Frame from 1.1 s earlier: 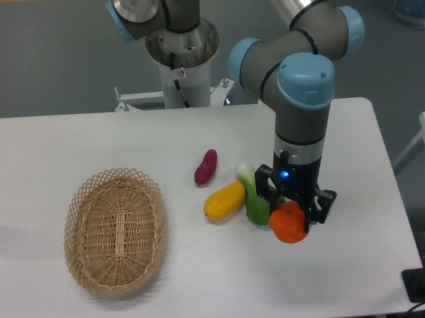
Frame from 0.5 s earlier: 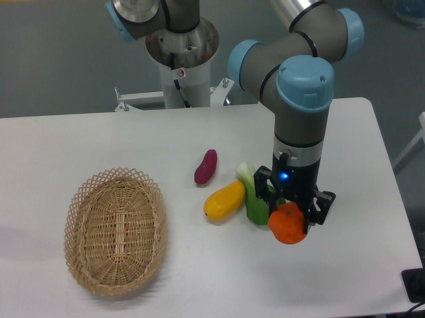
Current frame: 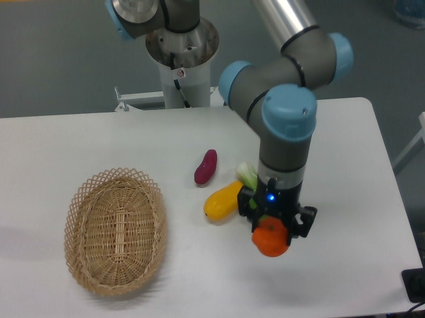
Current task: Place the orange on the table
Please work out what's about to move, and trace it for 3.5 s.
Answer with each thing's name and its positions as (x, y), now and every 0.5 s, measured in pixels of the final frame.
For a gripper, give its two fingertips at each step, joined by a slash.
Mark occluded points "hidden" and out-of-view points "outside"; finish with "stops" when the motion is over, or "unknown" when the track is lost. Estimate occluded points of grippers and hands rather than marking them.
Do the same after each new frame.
orange: (271, 237) (241, 256) (216, 264) (210, 262) stops
gripper: (289, 239)/(260, 228) (253, 262)/(225, 256) (229, 263)/(203, 257) (223, 262)/(197, 255) (223, 262)/(197, 255) (229, 265)/(194, 255) (239, 266)/(201, 256) (289, 243)/(246, 229)

